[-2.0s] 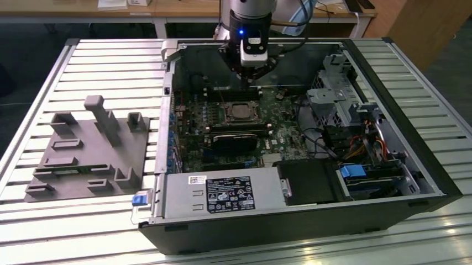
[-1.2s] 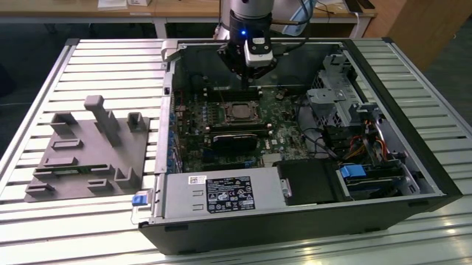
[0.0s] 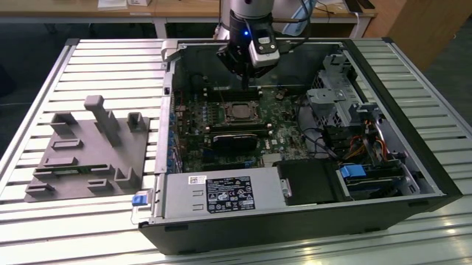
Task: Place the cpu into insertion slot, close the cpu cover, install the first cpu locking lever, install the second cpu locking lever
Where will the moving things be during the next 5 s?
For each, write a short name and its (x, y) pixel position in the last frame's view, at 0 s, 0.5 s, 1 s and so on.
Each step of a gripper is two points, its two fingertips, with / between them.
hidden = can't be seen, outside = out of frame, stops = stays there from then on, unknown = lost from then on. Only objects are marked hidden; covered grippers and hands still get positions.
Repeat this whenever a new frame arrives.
gripper: (245, 93)/(245, 93) (245, 93)/(245, 93) (246, 93)/(245, 93) (246, 93)/(245, 92) (246, 92)/(245, 92) (246, 92)/(245, 92) (244, 92)/(244, 92) (239, 93)/(238, 93) (233, 93)/(232, 93) (230, 94)/(230, 94) (227, 96)/(226, 96)

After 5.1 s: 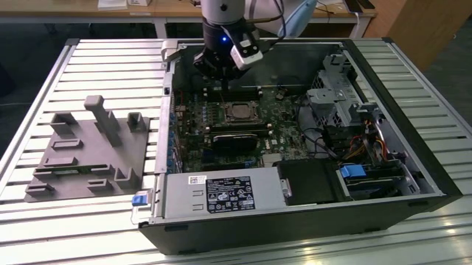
metal CPU locking lever: (222, 97) (222, 97) (222, 97) (222, 97) (222, 97) (222, 97) (223, 97) (226, 97) (229, 97) (233, 97) (236, 97)
gripper: (226, 96)/(225, 96) (222, 96)/(222, 96) (219, 96)/(218, 96) (216, 96)/(216, 96) (214, 96)/(214, 96) (213, 95)/(213, 95) (213, 93)/(213, 93) (214, 92)/(213, 92) (219, 91)/(219, 91) (227, 91)/(226, 91) (233, 92)/(233, 92)

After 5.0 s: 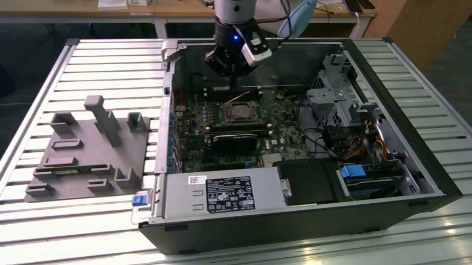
gripper: (233, 92)/(233, 92) (233, 90)/(232, 90) (233, 90)/(232, 90) (234, 91)/(234, 91) (236, 93)/(235, 93) (237, 94)/(236, 94) (238, 95)/(237, 95) (239, 95)/(238, 95) stops

